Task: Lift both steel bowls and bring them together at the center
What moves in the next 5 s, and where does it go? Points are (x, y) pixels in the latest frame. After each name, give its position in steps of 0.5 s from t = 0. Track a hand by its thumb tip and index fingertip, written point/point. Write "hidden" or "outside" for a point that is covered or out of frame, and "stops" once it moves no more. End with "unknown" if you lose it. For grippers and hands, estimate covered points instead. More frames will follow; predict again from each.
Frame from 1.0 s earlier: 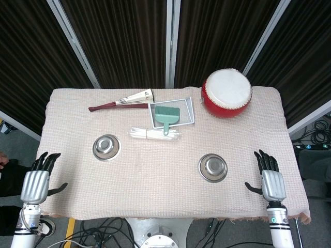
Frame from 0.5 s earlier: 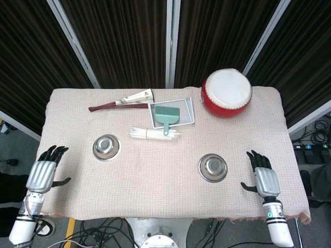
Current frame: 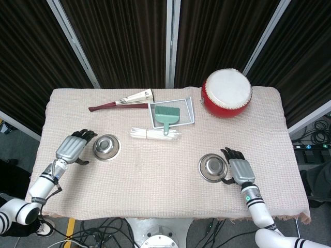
steel bowl: (107, 147) (107, 147) (107, 148) (107, 150) (106, 133) (122, 131) (141, 138) (146, 140) (140, 136) (106, 141) (100, 149)
steel bowl: (213, 168) (211, 166) (211, 164) (210, 163) (214, 148) (200, 136) (172, 132) (162, 133) (164, 133) (193, 147) (217, 172)
left robot hand: (88, 162)/(97, 134) (100, 162)/(109, 136) (101, 160)/(111, 137) (102, 159)/(111, 137) (105, 146)/(105, 120) (124, 147)/(121, 118) (144, 154)/(140, 123) (147, 156)/(143, 125) (142, 152)/(138, 121) (106, 156)/(103, 128) (94, 162)/(102, 138)
right robot hand: (222, 179)/(221, 149) (215, 175)/(213, 150) (213, 173)/(211, 150) (212, 171)/(210, 150) (215, 160)/(218, 135) (199, 151)/(207, 123) (171, 148)/(177, 119) (161, 149)/(165, 121) (165, 149)/(170, 121) (197, 161)/(200, 134) (221, 183)/(221, 159)

